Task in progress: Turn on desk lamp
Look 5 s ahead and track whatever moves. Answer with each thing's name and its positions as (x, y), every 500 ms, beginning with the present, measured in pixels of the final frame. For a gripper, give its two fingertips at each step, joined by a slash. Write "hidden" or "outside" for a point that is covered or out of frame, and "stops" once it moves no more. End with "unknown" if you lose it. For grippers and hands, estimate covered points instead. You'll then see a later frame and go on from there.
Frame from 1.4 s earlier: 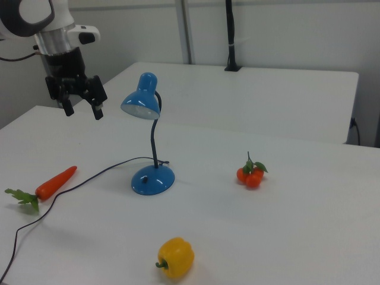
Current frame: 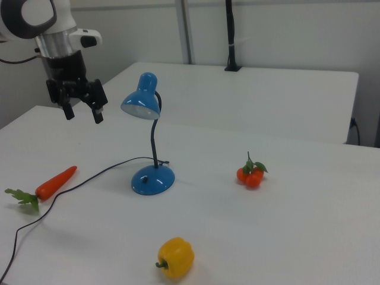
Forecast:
gripper: (107, 123)/(81, 120) (101, 127)/(90, 126) (96, 128)/(96, 128) (101, 149)/(100, 149) (114, 171)/(114, 171) (132, 186)/(132, 186) (145, 184)/(145, 184) (153, 180)/(153, 180) (156, 179)/(156, 179) stops

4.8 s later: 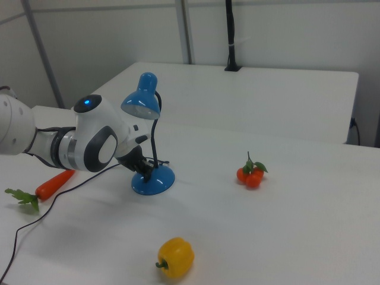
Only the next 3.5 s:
gripper: (156, 178)/(156, 178) (158, 178)/(158, 178) (160, 177)/(160, 177) (151, 184)/(151, 184) (126, 173)/(126, 173) (111, 138)/(111, 138) (114, 131)/(104, 130) (121, 122)/(96, 120)

